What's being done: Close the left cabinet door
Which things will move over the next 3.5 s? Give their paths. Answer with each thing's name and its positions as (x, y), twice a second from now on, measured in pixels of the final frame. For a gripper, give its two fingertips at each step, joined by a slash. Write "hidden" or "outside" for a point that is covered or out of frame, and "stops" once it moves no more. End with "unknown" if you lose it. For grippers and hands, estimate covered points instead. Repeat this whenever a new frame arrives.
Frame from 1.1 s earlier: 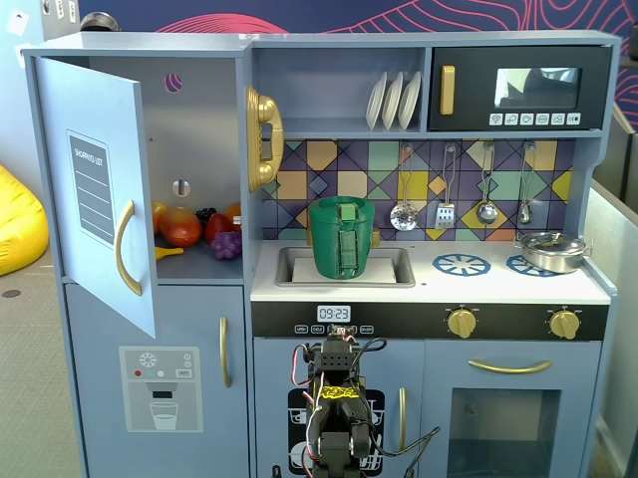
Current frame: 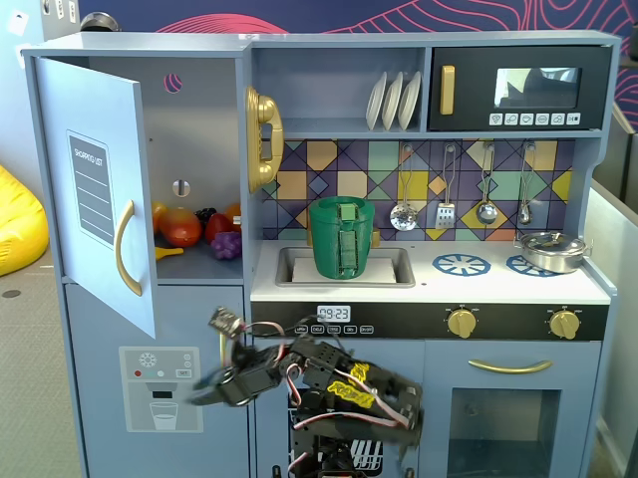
blue cabinet door with shopping list: (99, 191) (99, 191) (100, 191) (119, 185) (143, 167) stops
black robot gripper: (185, 401)/(191, 387) (100, 404)/(103, 388) (64, 353)/(69, 338) (97, 318)/(102, 304) (176, 266)/(187, 257) (262, 326)/(267, 314) (307, 352)/(309, 340) (334, 368)/(334, 356)

